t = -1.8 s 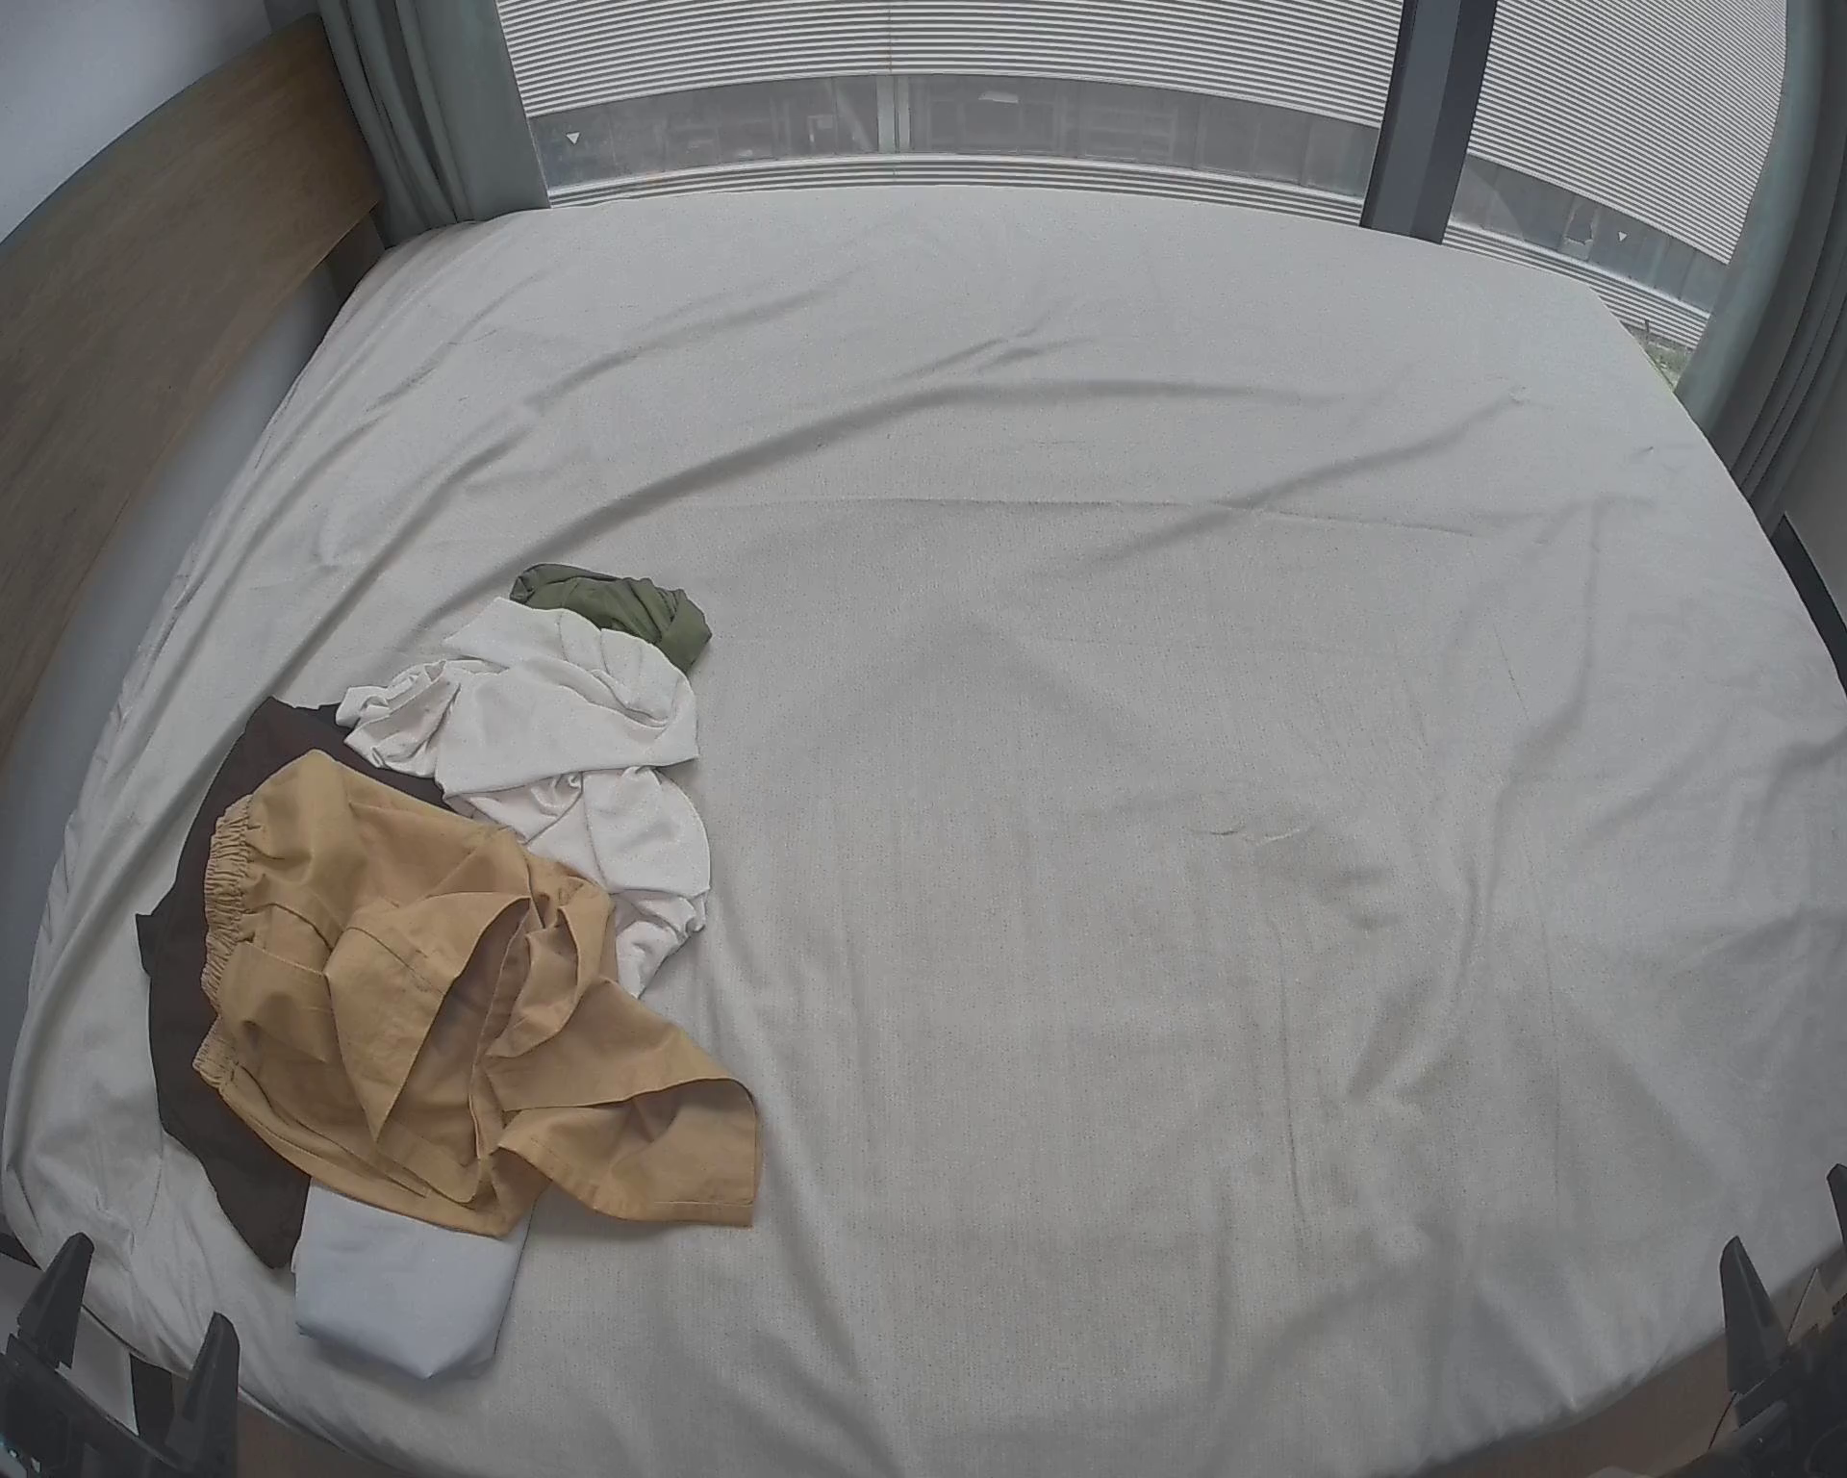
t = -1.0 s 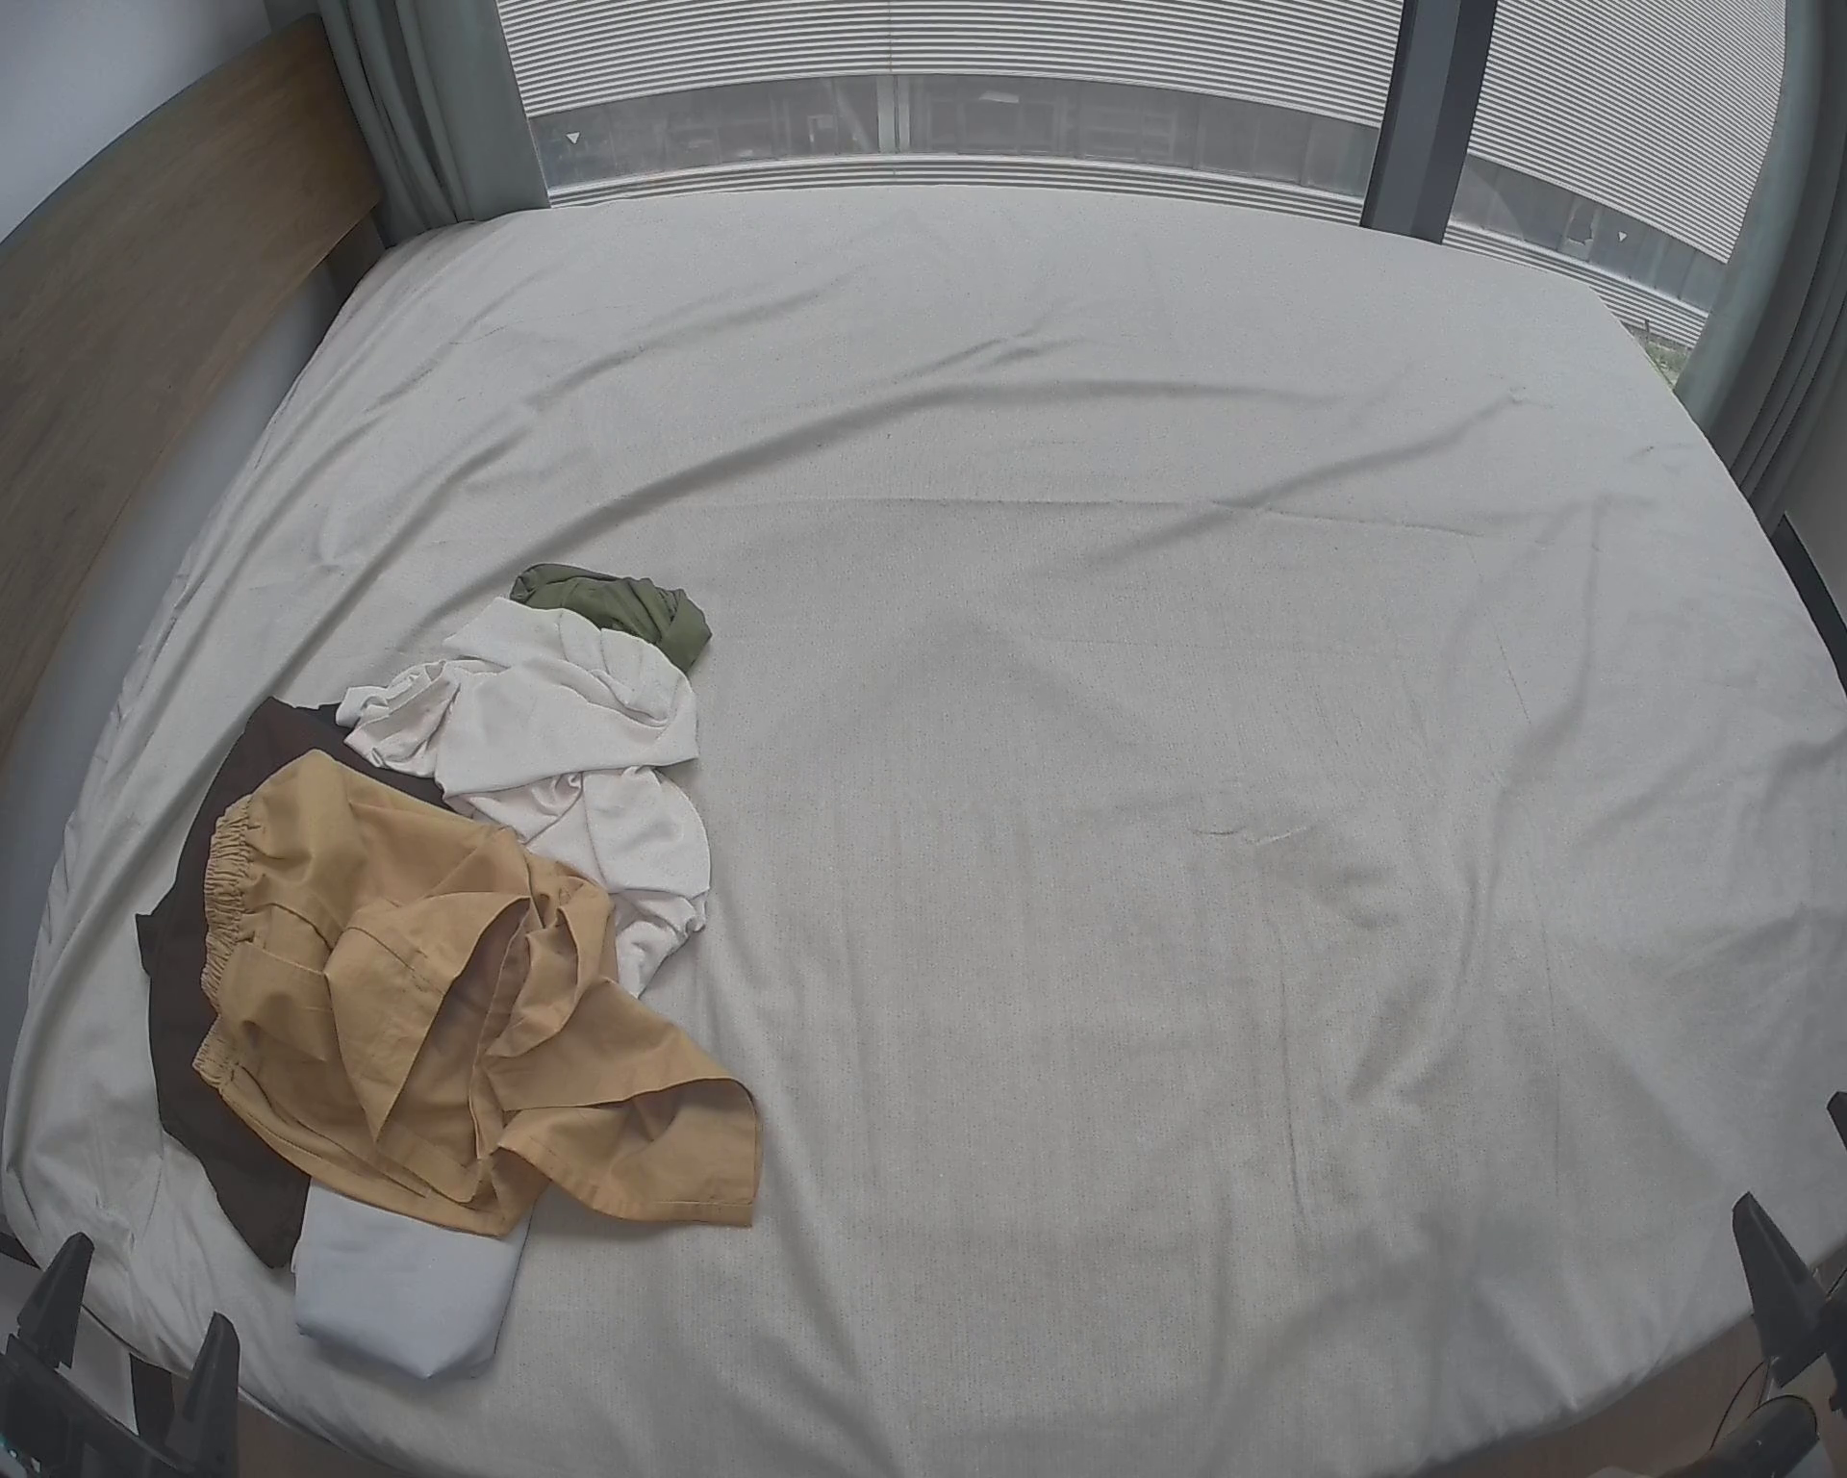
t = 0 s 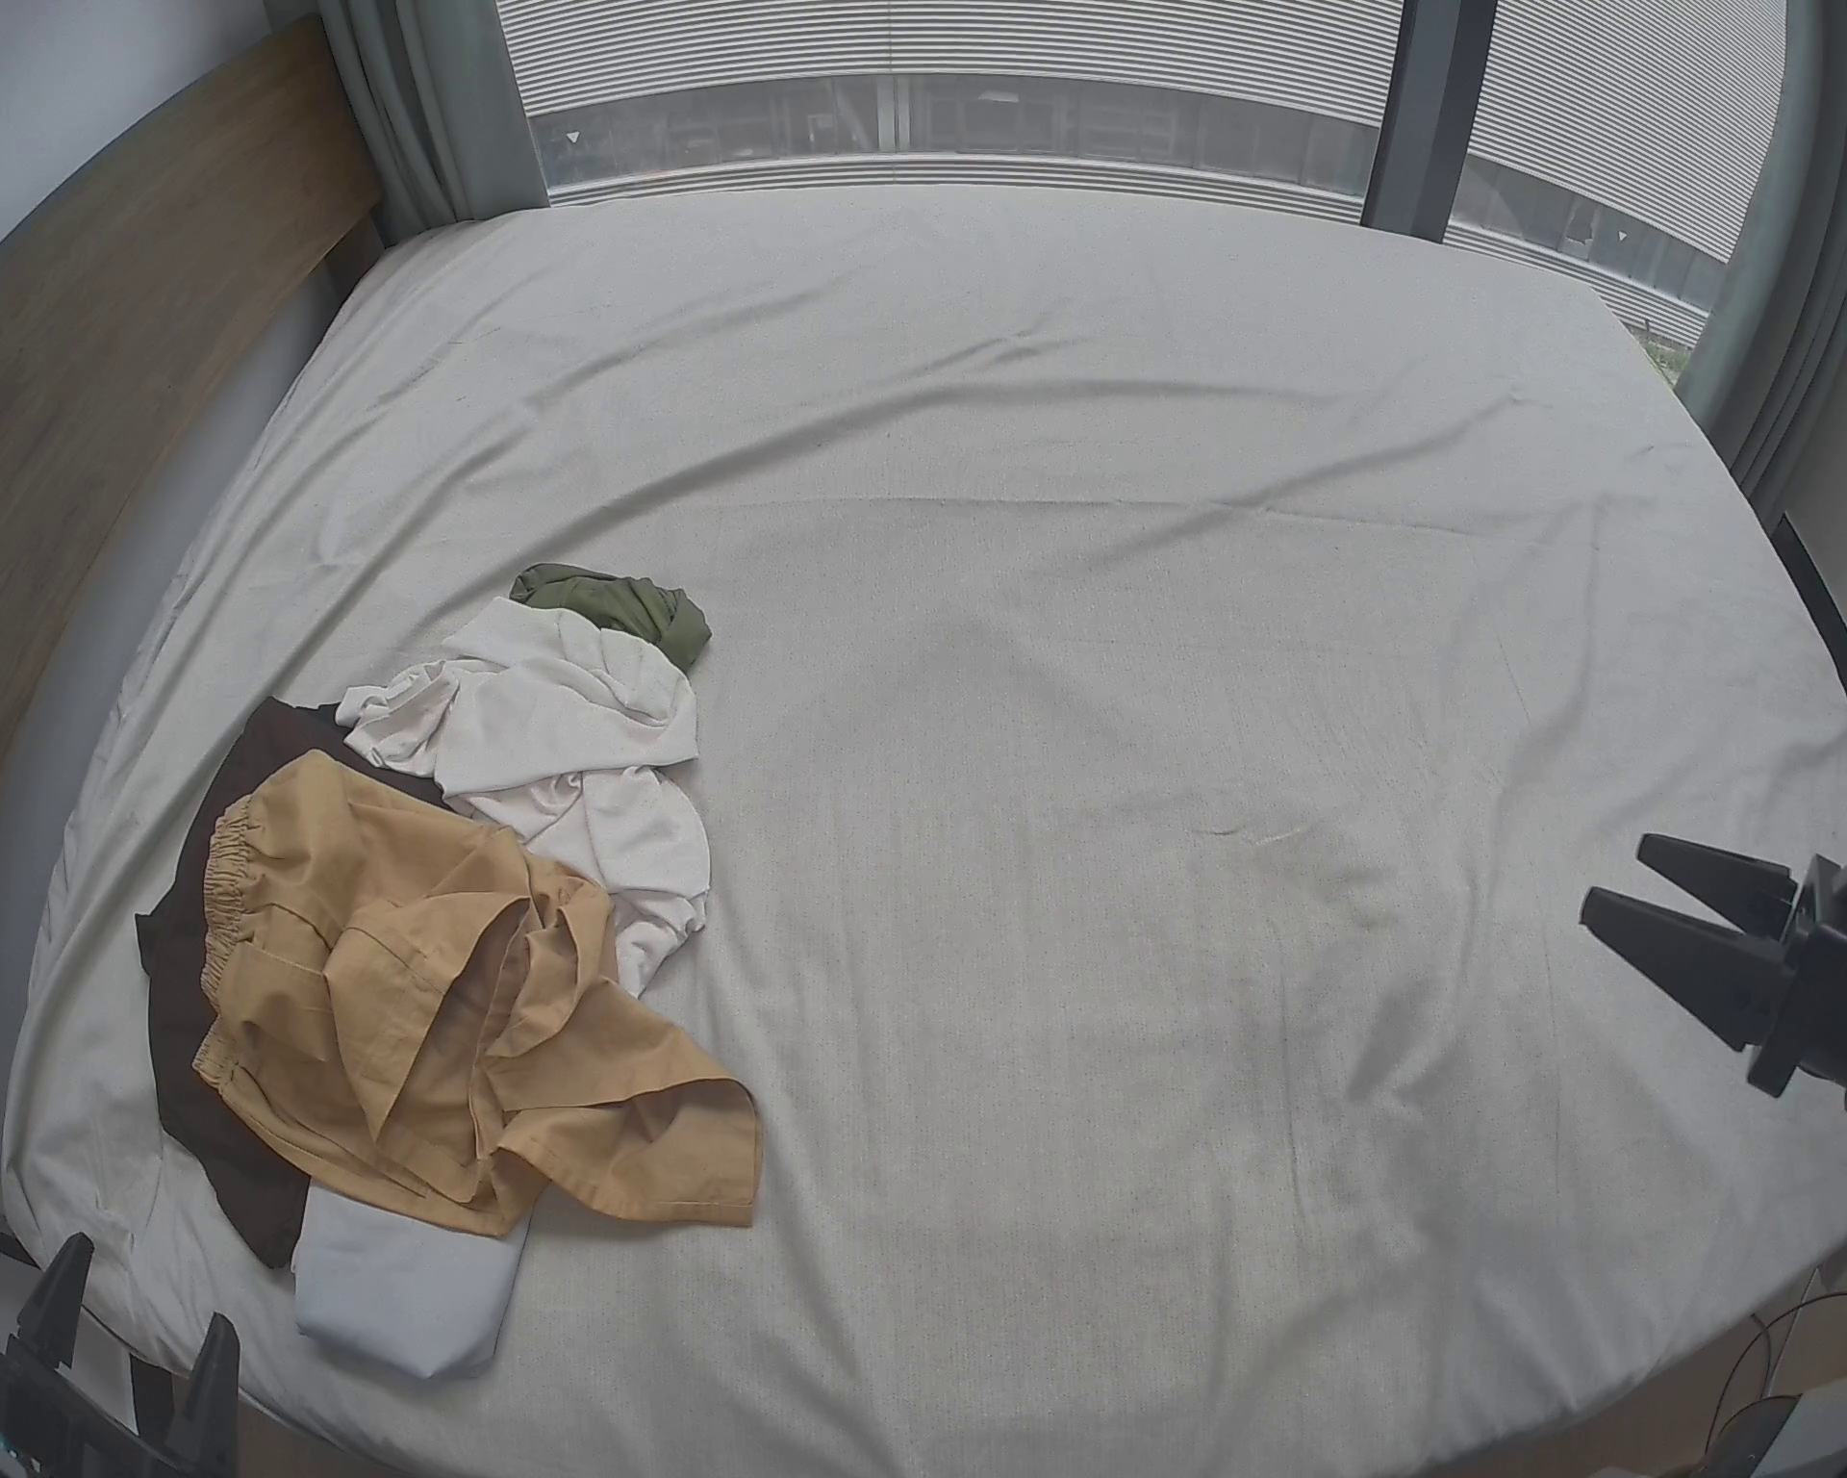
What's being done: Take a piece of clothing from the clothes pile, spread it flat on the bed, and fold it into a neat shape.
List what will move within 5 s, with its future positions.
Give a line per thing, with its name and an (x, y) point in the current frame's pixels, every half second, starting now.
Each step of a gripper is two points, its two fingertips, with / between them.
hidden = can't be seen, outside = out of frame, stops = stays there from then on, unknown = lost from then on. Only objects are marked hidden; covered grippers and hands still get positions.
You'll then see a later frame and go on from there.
tan drawstring shorts: (447, 1016) (447, 1016) (447, 1016) (447, 1016) (447, 1016) (447, 1016) (447, 1016) (447, 1016) (447, 1016) (457, 1021) (487, 1036)
robot's right gripper: (1582, 875)/(1634, 823) (1301, 904)/(1388, 845) (1032, 977)/(1162, 915) (841, 1056)/(979, 994) (751, 1107)/(887, 1054) (690, 1167)/(822, 1116) (648, 1201)/(780, 1159) (615, 1212)/(748, 1179) (687, 1194)/(695, 1193) (743, 1202)/(752, 1200) (821, 1223)/(830, 1222)

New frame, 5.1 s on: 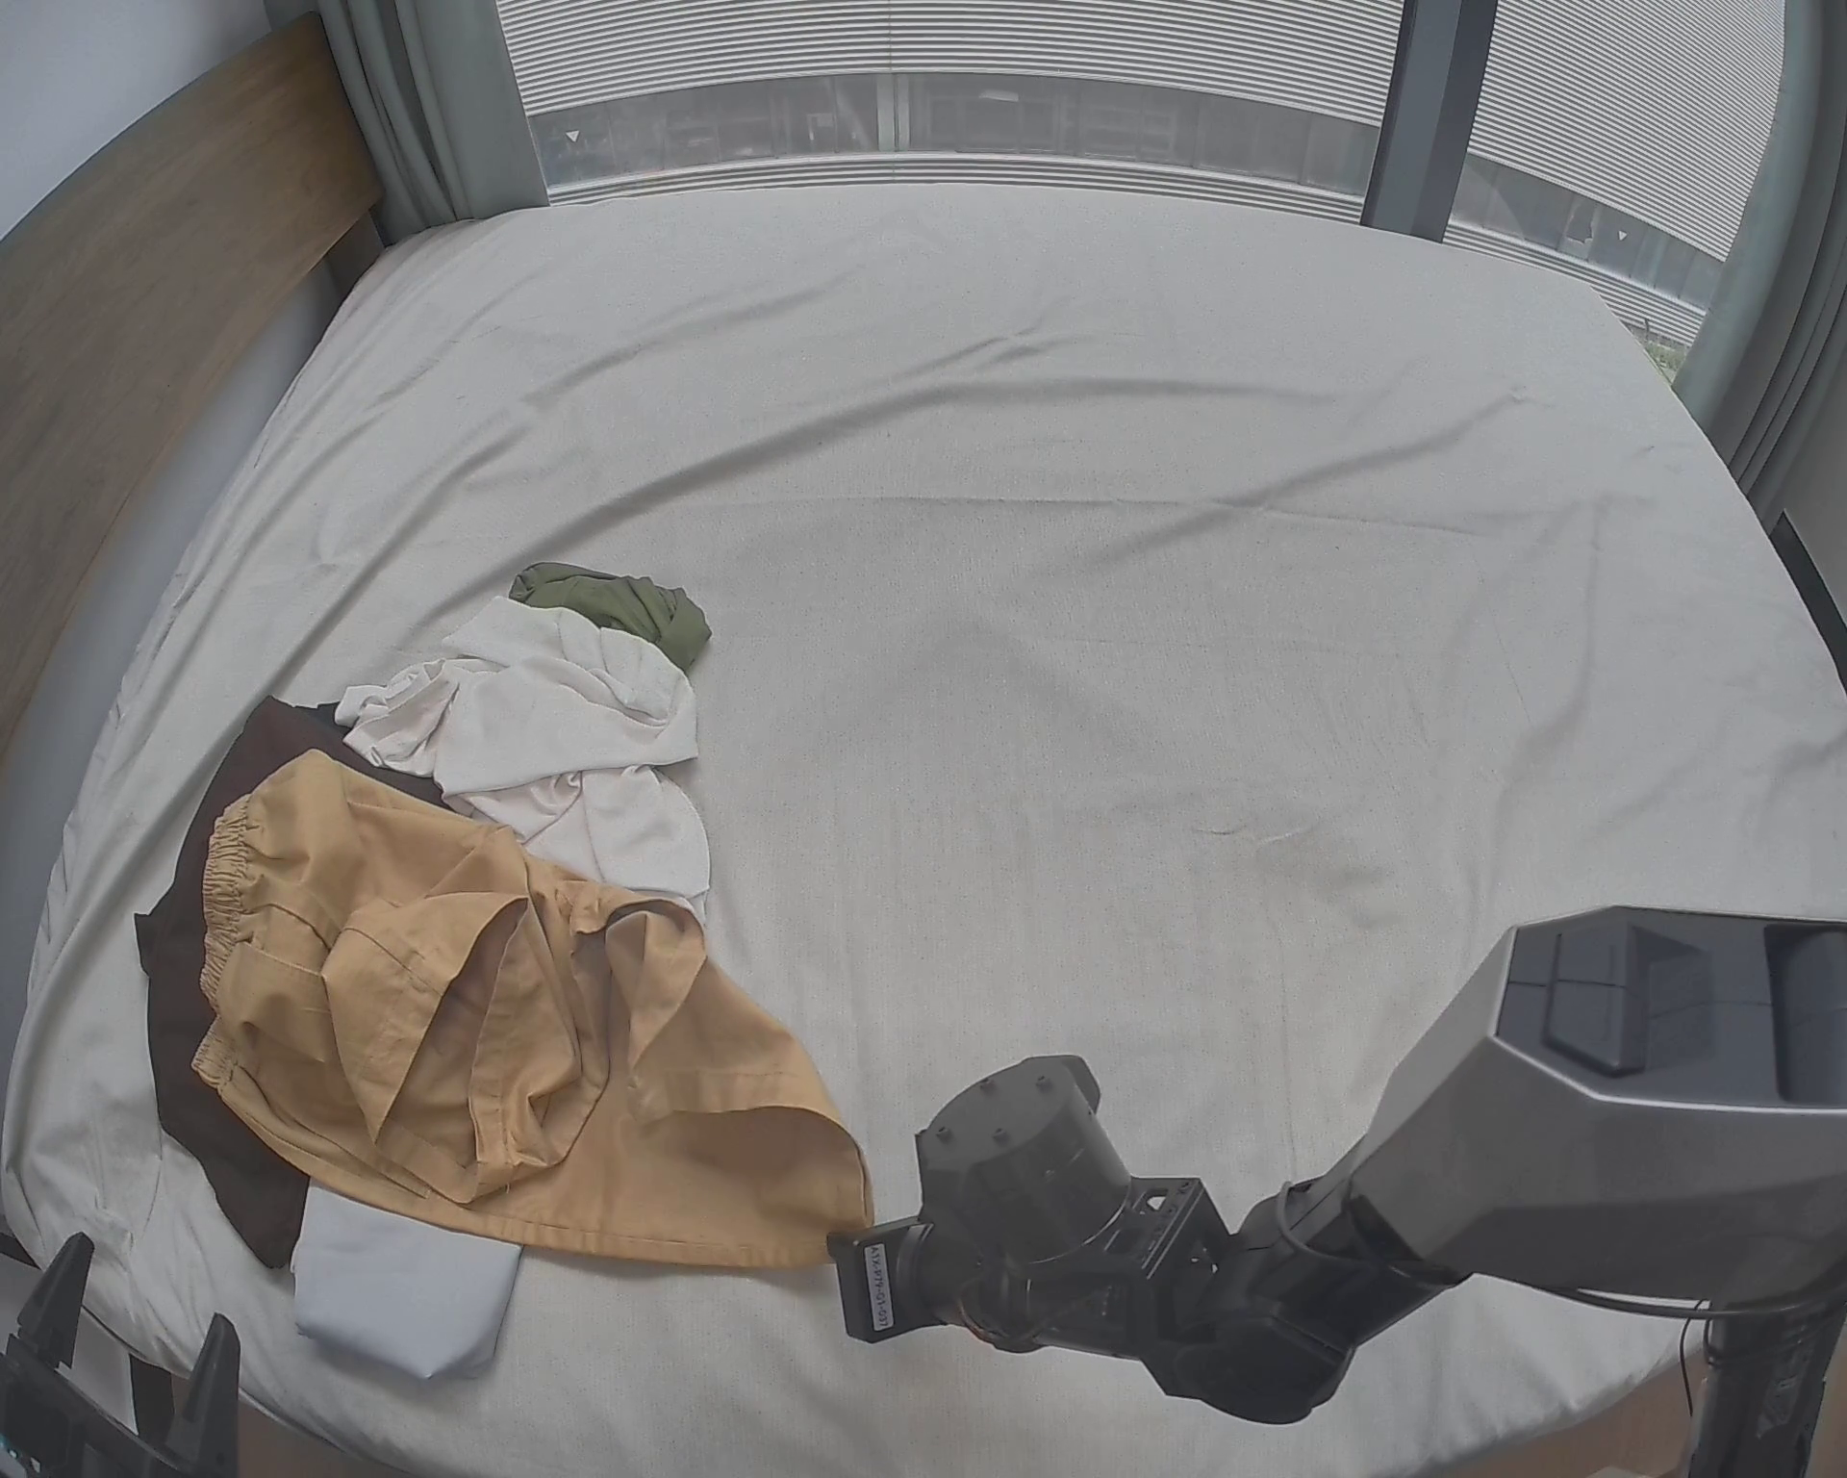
tan drawstring shorts: (494, 1039) (508, 1045) (545, 1056) (615, 1088) (704, 1129) (778, 1152) (853, 1176) (922, 1197) (965, 1207) stops
robot's right gripper: (833, 1230)/(842, 1228) (879, 1235)/(888, 1233) (939, 1233)/(947, 1231) (1043, 1240)/(1051, 1238) (1158, 1244)/(1166, 1242) (1271, 1246)/(1278, 1244) (1346, 1239)/(1353, 1239) (1393, 1265)/(1400, 1264) (1432, 1263)/(1439, 1263) (1391, 1255)/(1480, 1252) (1349, 1174)/(1461, 1153)

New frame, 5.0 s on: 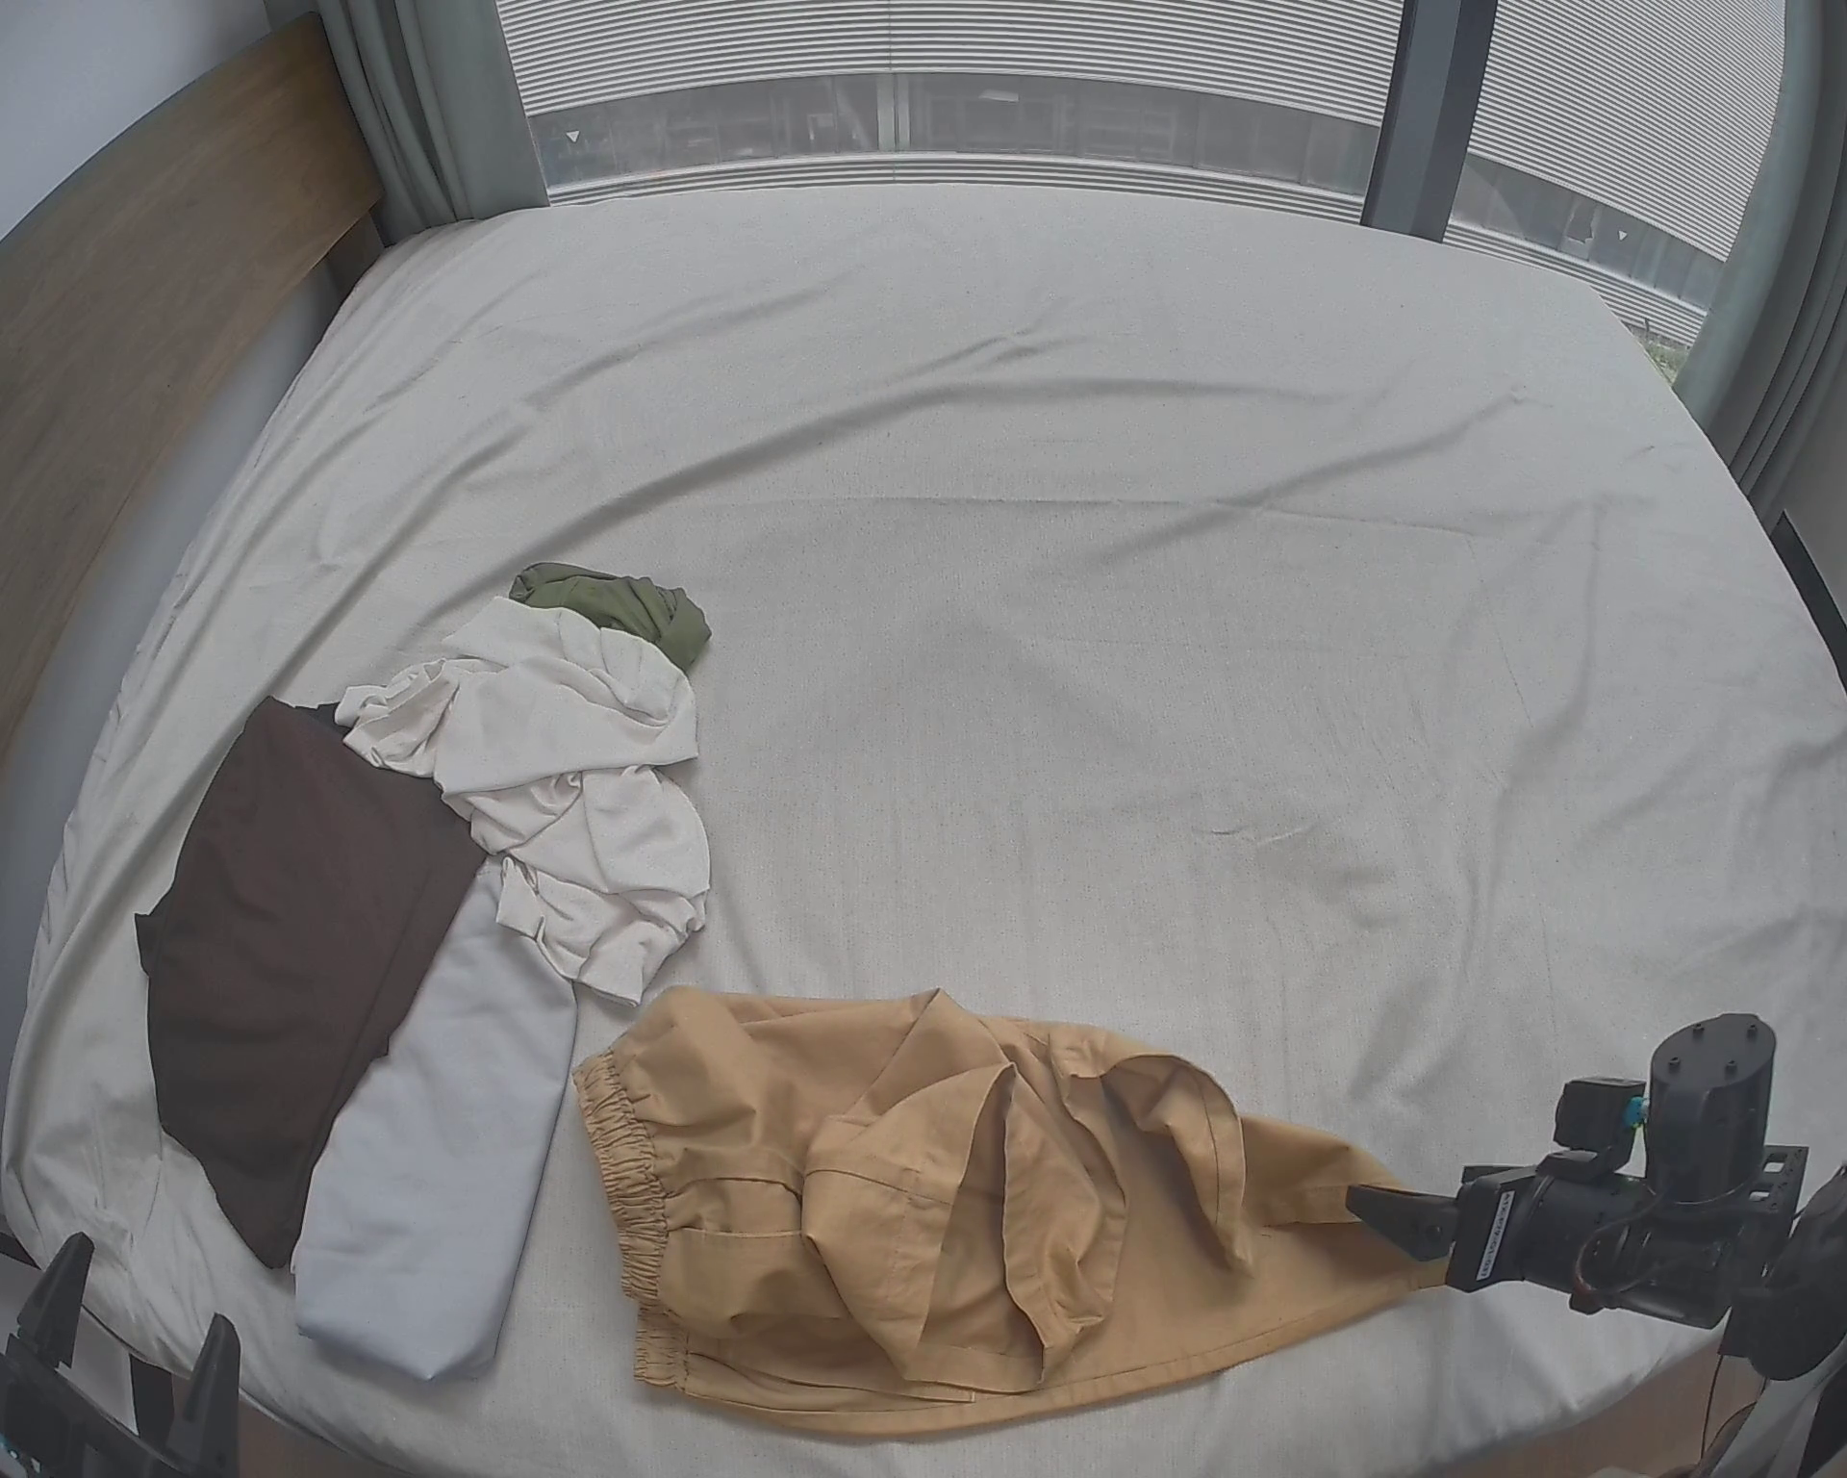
robot's right gripper: (1349, 1174)/(1461, 1153) (1228, 1093)/(1344, 1048) (1116, 1114)/(1229, 1043) (1004, 1253)/(1128, 1165) (922, 1252)/(1050, 1177) (849, 1248)/(979, 1181) (772, 1265)/(906, 1204) (718, 1271)/(856, 1206) (700, 1245)/(837, 1186) (691, 1219)/(816, 1170) (796, 1168)/(804, 1166)

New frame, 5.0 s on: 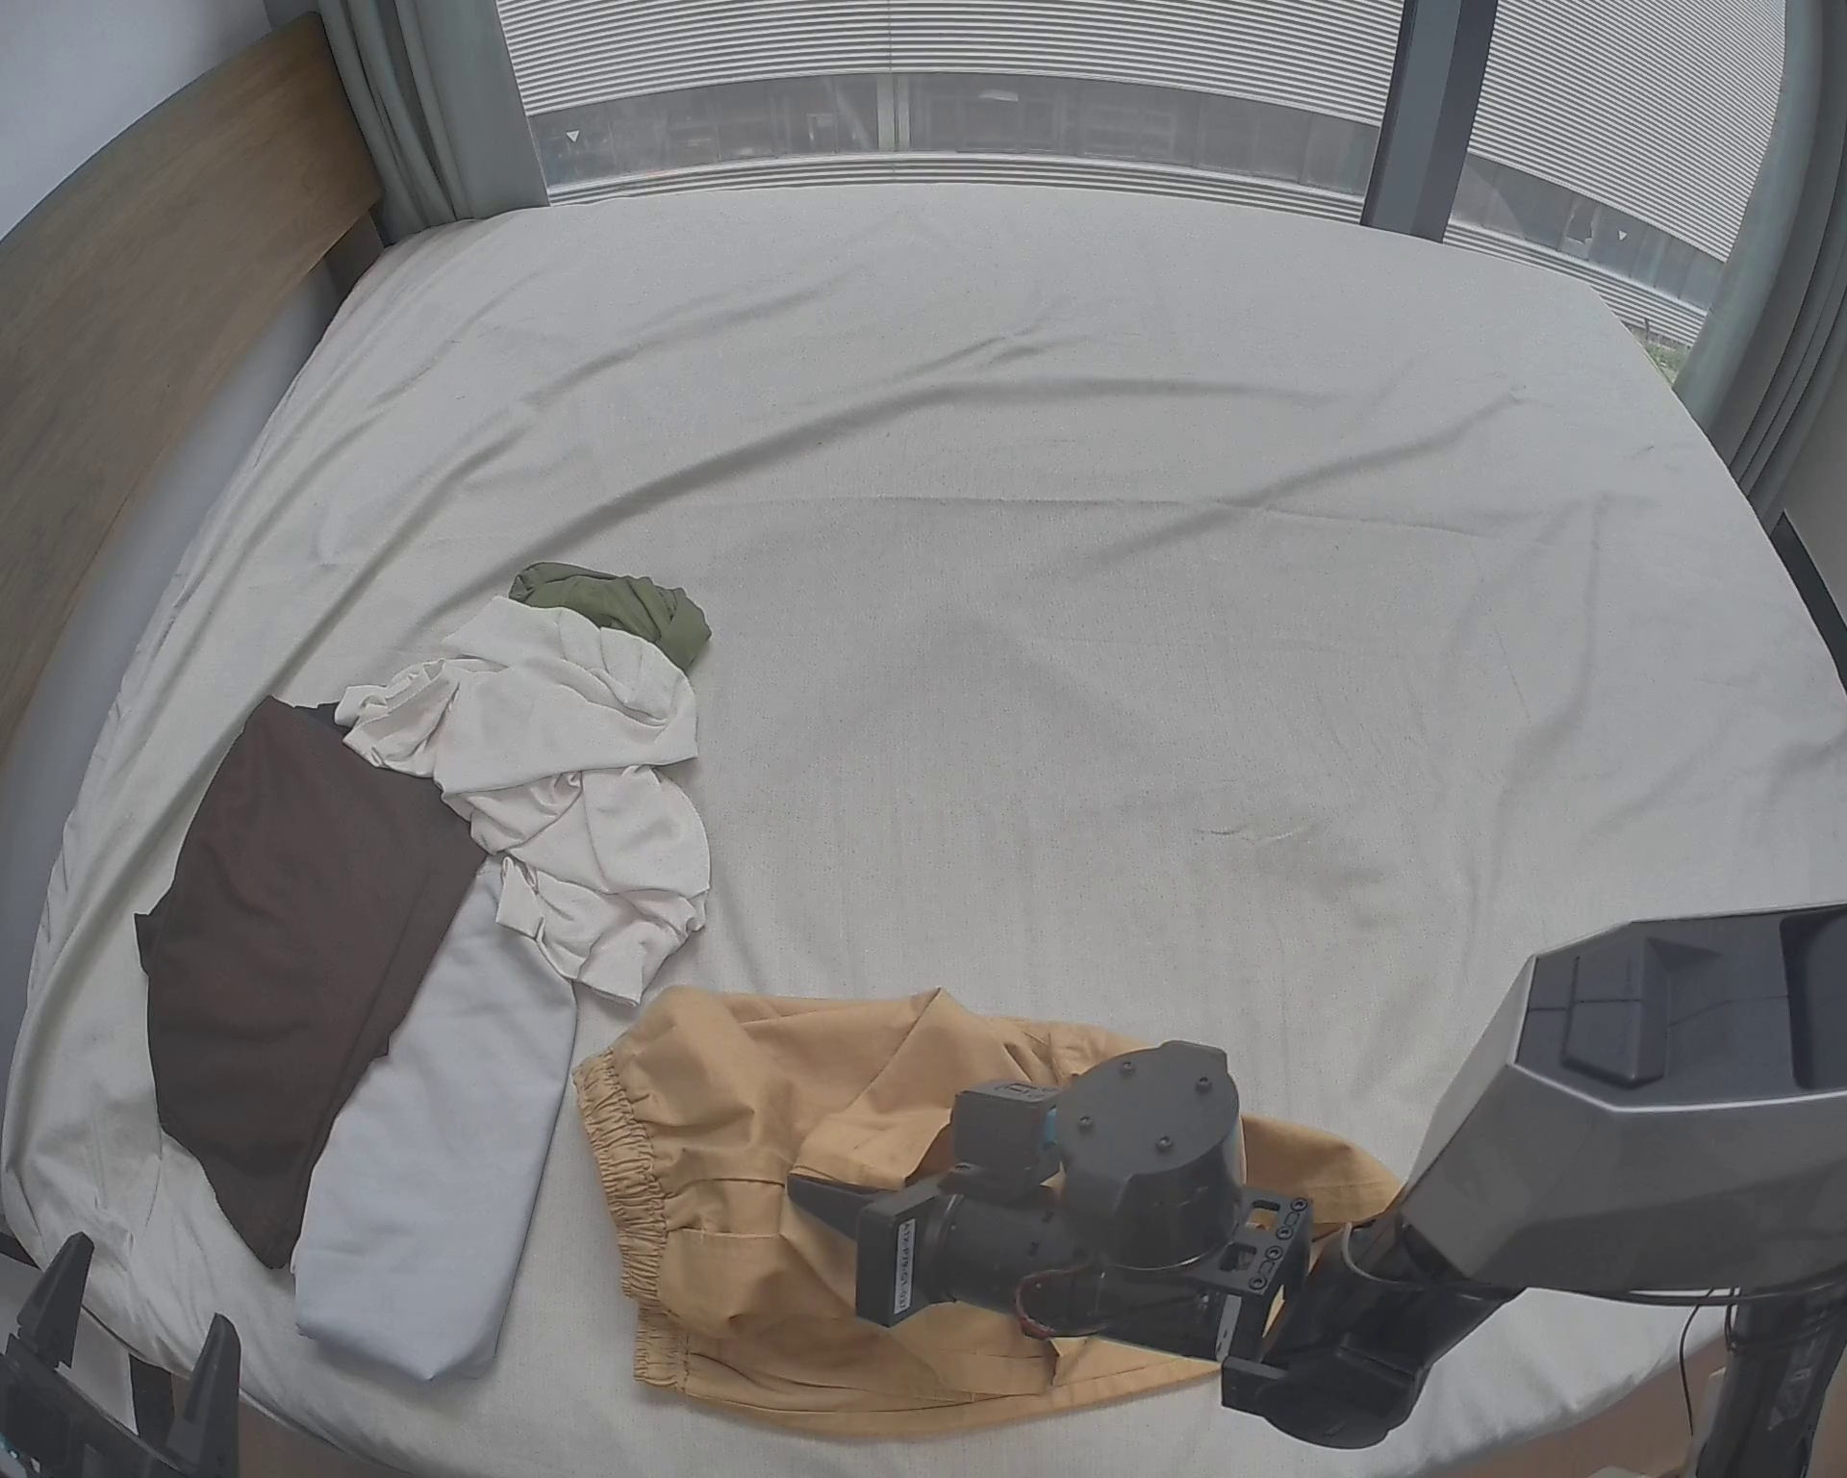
tan drawstring shorts: (970, 1210) (973, 1207) (978, 1192) (996, 1177) (1013, 1161) (1029, 1148) (1036, 1142) (1043, 1136) stops
robot's left gripper: (87, 1236)/(220, 1318) (66, 1211)/(196, 1304) outside (194, 783)/(198, 883) (359, 895)/(442, 965) (437, 1021)/(533, 1084) (494, 1129)/(591, 1192) (537, 1190)/(636, 1249) (599, 1229)/(697, 1284) (625, 1259)/(723, 1305) (669, 1234)/(766, 1283)
robot's right gripper: (796, 1168)/(804, 1166) (1024, 1083)/(1031, 1081) (1175, 1040)/(1180, 1038) (1284, 961)/(1288, 960) (1339, 938)/(1342, 937) (1374, 907)/(1377, 907) (1365, 893)/(1367, 893) (1373, 852)/(1375, 853) (1375, 838)/(1377, 839) stops

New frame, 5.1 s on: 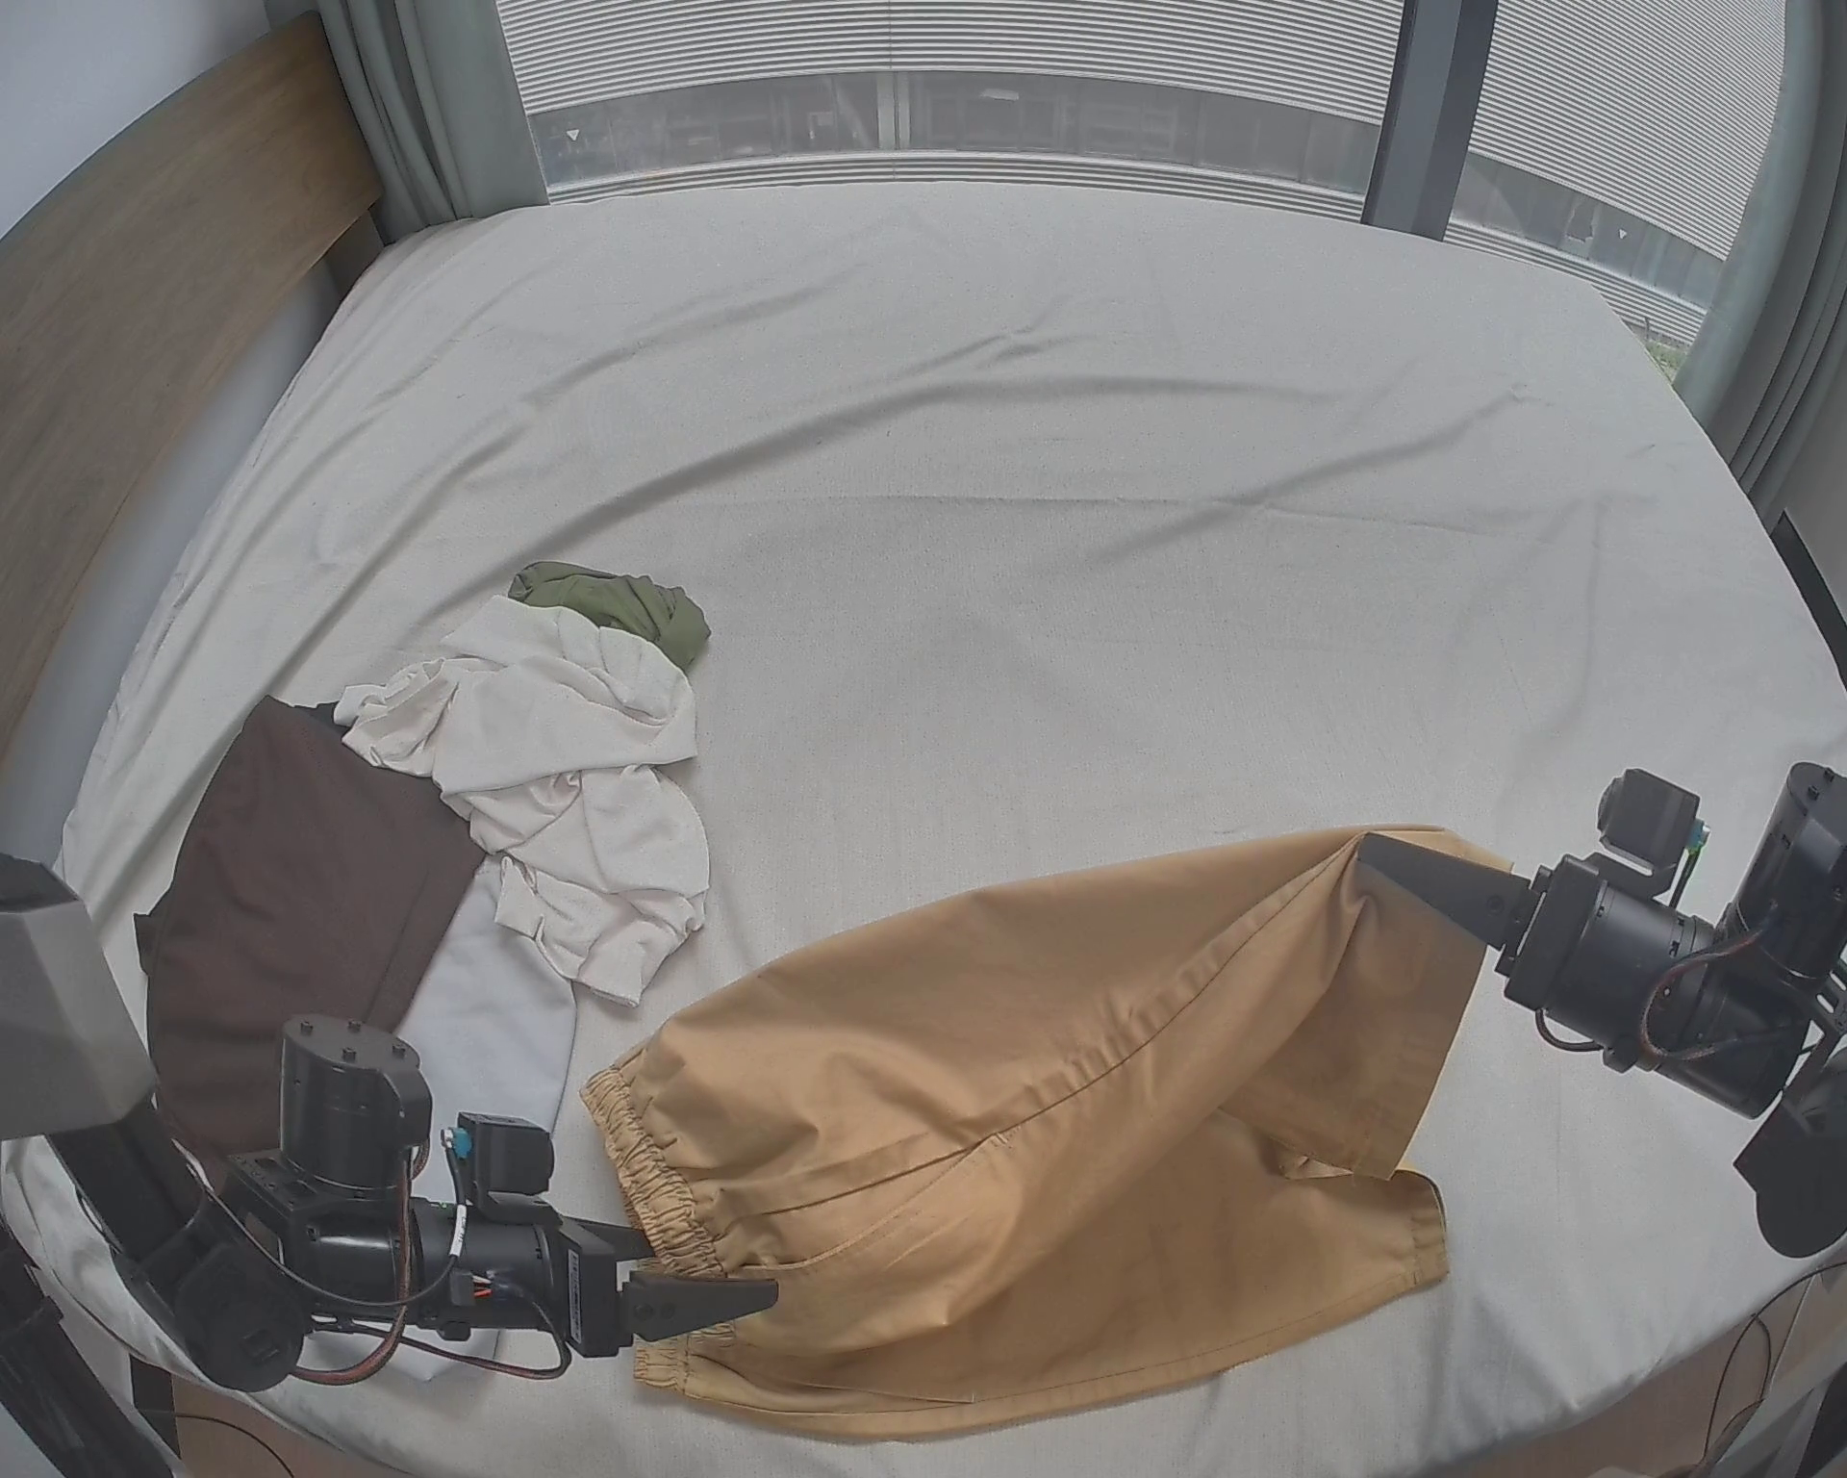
tan drawstring shorts: (1048, 1129) (1050, 1126) (1050, 1126) (1050, 1126) (1053, 1126) (1057, 1117) (1053, 1108) (1066, 1117) (1066, 1114) (1055, 1090) (1033, 1039)
robot's left gripper: (676, 1244)/(773, 1292) (753, 1243)/(848, 1284) (790, 1248)/(884, 1295) (799, 1265)/(897, 1307) (837, 1272)/(852, 1278) (806, 1153)/(811, 1155) (727, 1004)/(733, 1006) (757, 1052)/(844, 1102) (789, 1067)/(803, 1073) (730, 911)/(736, 912) (640, 784)/(644, 785)
robot's right gripper: (1373, 833)/(1375, 834) (1371, 834)/(1373, 835) (1370, 834)/(1372, 835) (1370, 834)/(1372, 834) (1371, 833)/(1373, 834) (1384, 813)/(1385, 814) (1408, 798)/(1410, 800) (1406, 805)/(1407, 806) (1406, 804)/(1407, 806) (1434, 767)/(1435, 768) (1481, 729)/(1481, 731)

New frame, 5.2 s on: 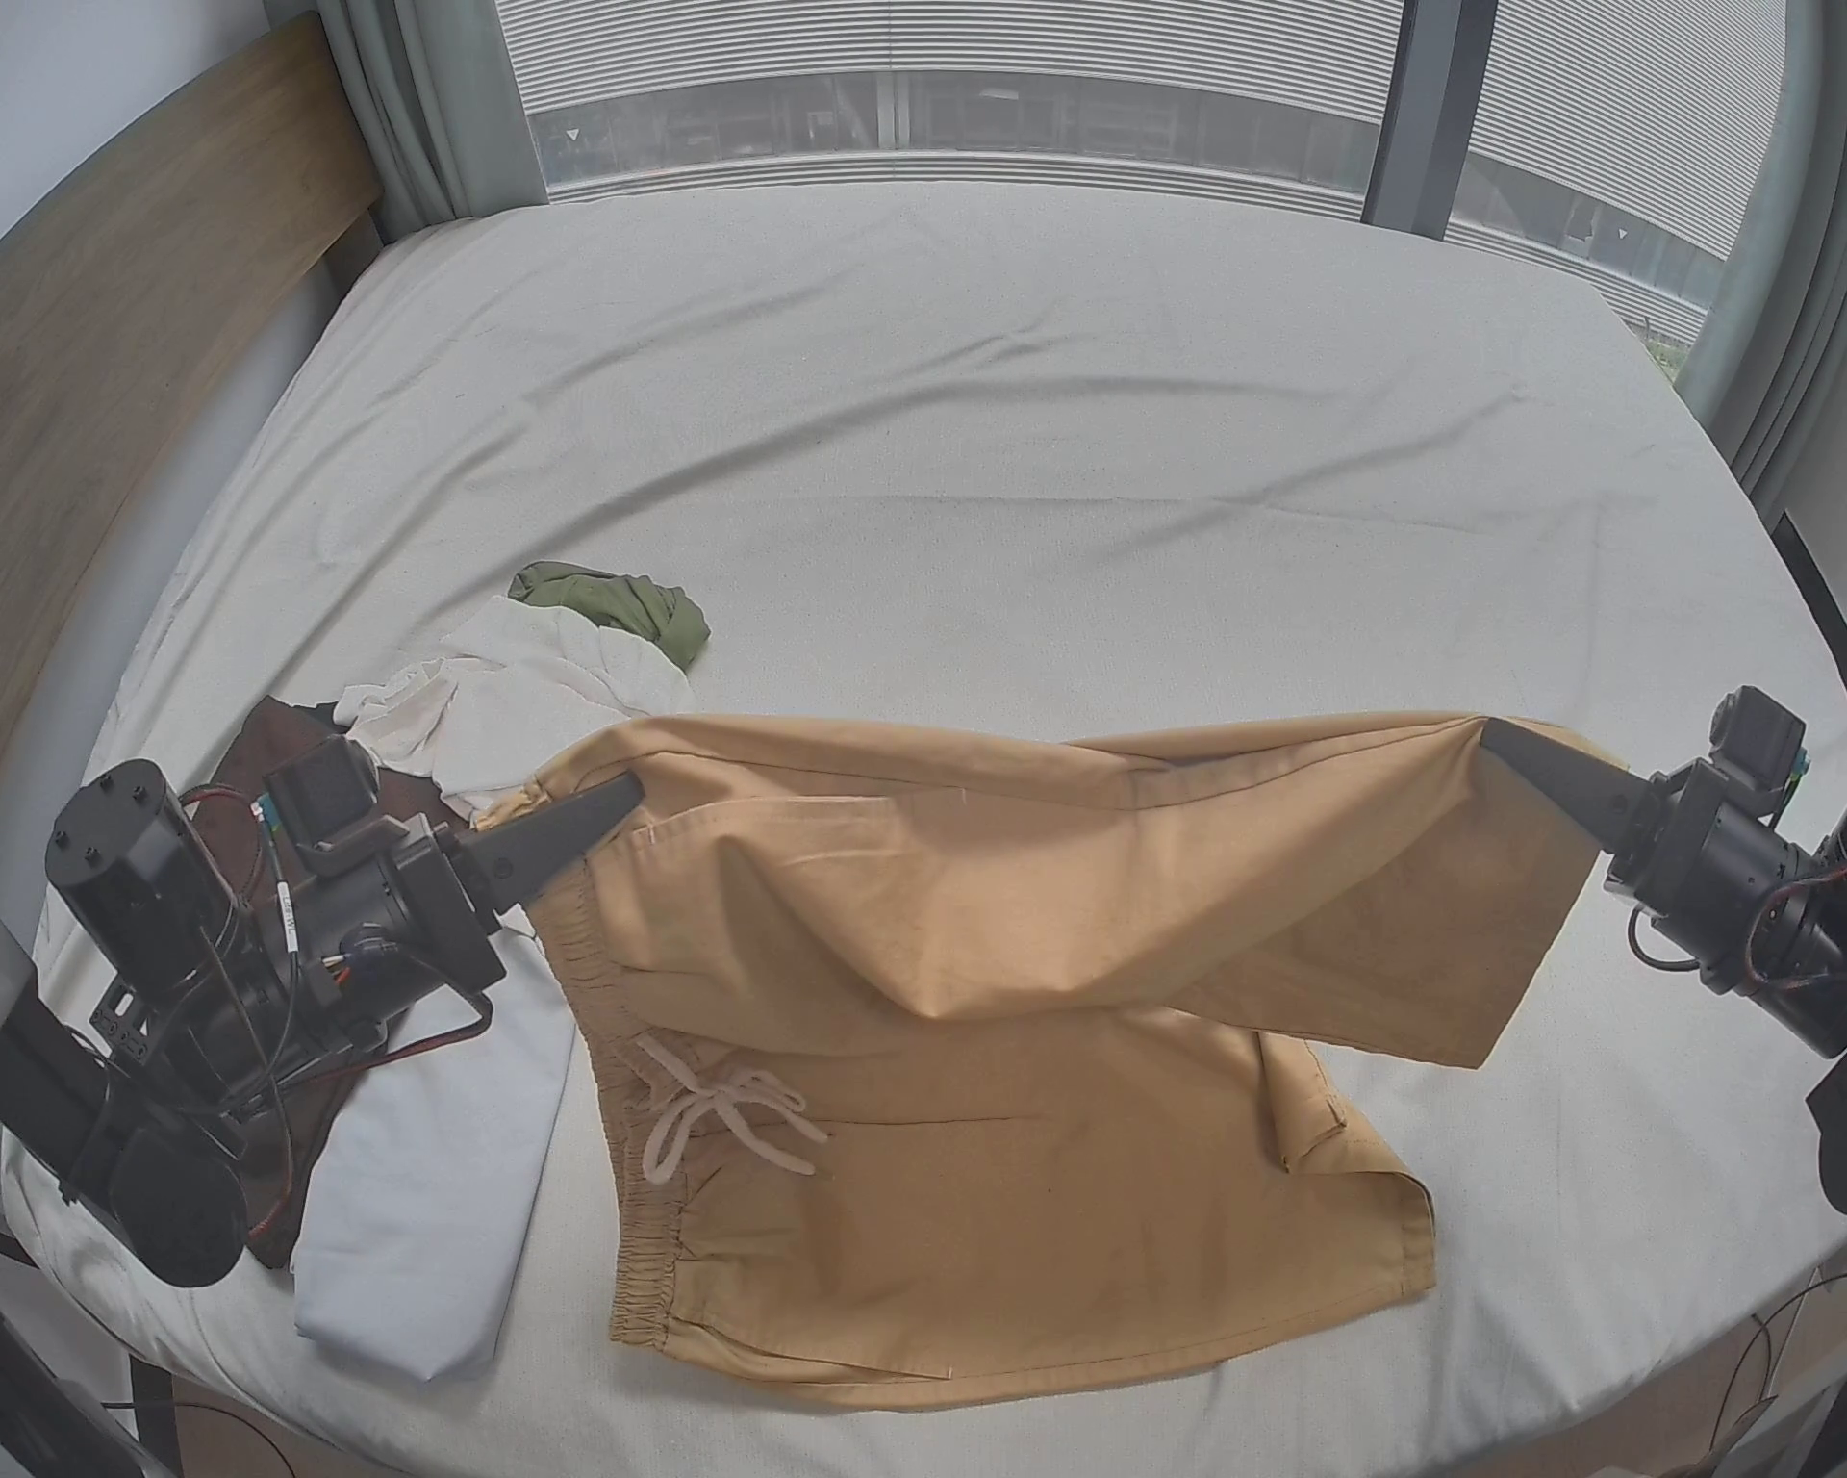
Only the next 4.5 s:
tan drawstring shorts: (1025, 1019) (1039, 1022) (1036, 1009) (1034, 996) (1032, 994) (1027, 994) (1023, 988) (1025, 981) (1027, 971) (1024, 963)
robot's left gripper: (626, 786)/(629, 787) (625, 811)/(629, 812) (619, 820)/(624, 821) (604, 789)/(608, 789) (602, 791)/(605, 791) (603, 788)/(606, 788) (619, 763)/(623, 763) (635, 737)/(640, 736) (636, 728)/(641, 726) (638, 712)/(644, 710)
robot's right gripper: (1502, 712)/(1502, 714) (1540, 684)/(1539, 686) (1548, 682)/(1548, 684) (1562, 678)/(1562, 680) (1563, 677)/(1563, 680) (1537, 699)/(1538, 701) (1498, 654)/(1499, 657) (1452, 620)/(1454, 623) (1410, 578)/(1412, 580) (1373, 550)/(1375, 552)

